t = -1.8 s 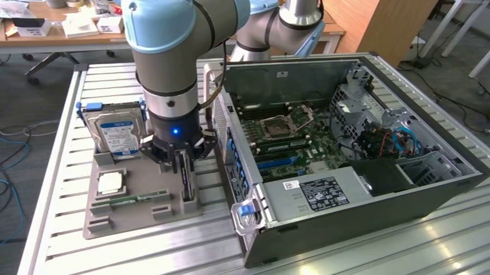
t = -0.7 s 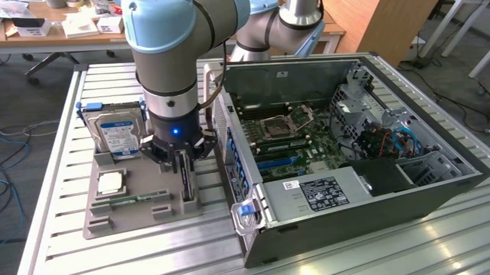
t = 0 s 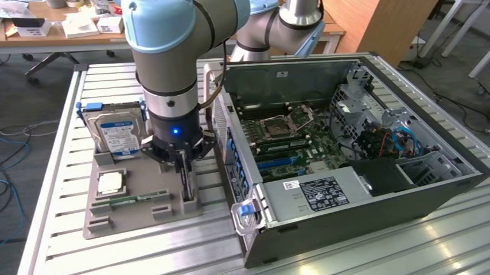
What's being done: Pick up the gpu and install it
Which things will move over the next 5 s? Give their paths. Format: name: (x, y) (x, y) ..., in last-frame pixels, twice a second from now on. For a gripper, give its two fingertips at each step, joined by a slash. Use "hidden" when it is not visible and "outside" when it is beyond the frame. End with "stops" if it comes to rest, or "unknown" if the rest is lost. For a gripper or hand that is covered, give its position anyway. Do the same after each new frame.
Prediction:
graphics card with black fan: (185, 173) (185, 173) (185, 173) (185, 173) (185, 172) (185, 172) (184, 168) (183, 163) (182, 156) (181, 149) (180, 142)
gripper: (191, 168)/(180, 169) (190, 168)/(182, 169) (190, 168)/(182, 169) (190, 168)/(181, 169) (190, 168)/(181, 169) (190, 167)/(181, 168) (189, 163)/(181, 164) (189, 158)/(180, 160) (188, 153)/(179, 154) (187, 146)/(178, 147) (186, 138)/(177, 139)

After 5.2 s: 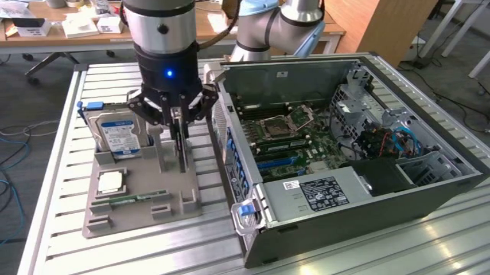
graphics card with black fan: (180, 139) (179, 130) (178, 121) (177, 112) (176, 103) (175, 95) (178, 94) (180, 92) (183, 90) (187, 88) (201, 87)
gripper: (186, 135)/(176, 136) (185, 127)/(175, 128) (184, 118)/(174, 120) (183, 109)/(172, 111) (182, 102)/(171, 103) (181, 95)/(170, 96) (181, 90)/(170, 92) (181, 90)/(170, 91) (184, 90)/(173, 91) (192, 89)/(181, 90) (203, 88)/(192, 89)

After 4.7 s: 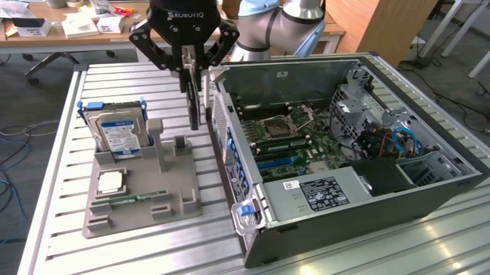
graphics card with black fan: (192, 88) (207, 87) (227, 85) (250, 83) (259, 83) (268, 82) (277, 81) (285, 81) (291, 80) (297, 80) (303, 80)
gripper: (197, 89)/(186, 90) (212, 87)/(201, 88) (222, 86)/(211, 87) (248, 83)/(238, 84) (263, 82)/(253, 83) (271, 81)/(261, 82) (279, 80)/(269, 81) (286, 79)/(277, 80) (293, 79)/(284, 79) (300, 78)/(291, 79) (307, 77)/(298, 78)

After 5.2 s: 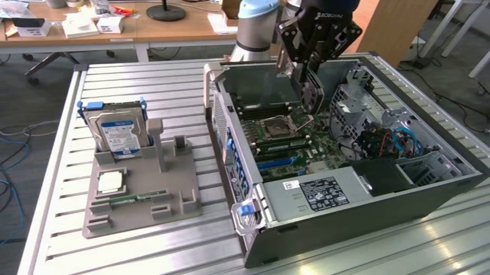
graphics card with black fan: (305, 79) (313, 79) (319, 78) (324, 78) (329, 77) (333, 76) (337, 76) (342, 75) (346, 75) (350, 75) (354, 74)
gripper: (309, 77)/(300, 78) (316, 76)/(308, 77) (323, 76)/(315, 76) (329, 75)/(321, 76) (335, 74)/(326, 75) (339, 74)/(331, 74) (344, 73)/(336, 74) (349, 72)/(341, 73) (354, 72)/(346, 73) (358, 72)/(350, 72) (362, 71)/(354, 72)

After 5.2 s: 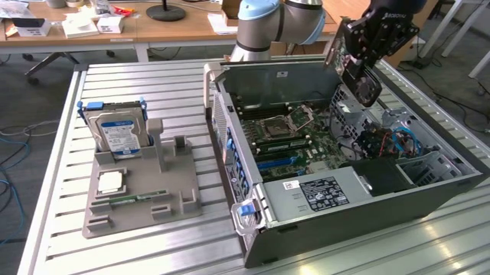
graphics card with black fan: (355, 74) (357, 74) (359, 74) (361, 73) (362, 73) stops
gripper: (364, 71)/(356, 72) (367, 71)/(359, 71) (369, 70)/(361, 71) (369, 70)/(361, 71) (370, 70)/(362, 71) (371, 70)/(364, 71) stops

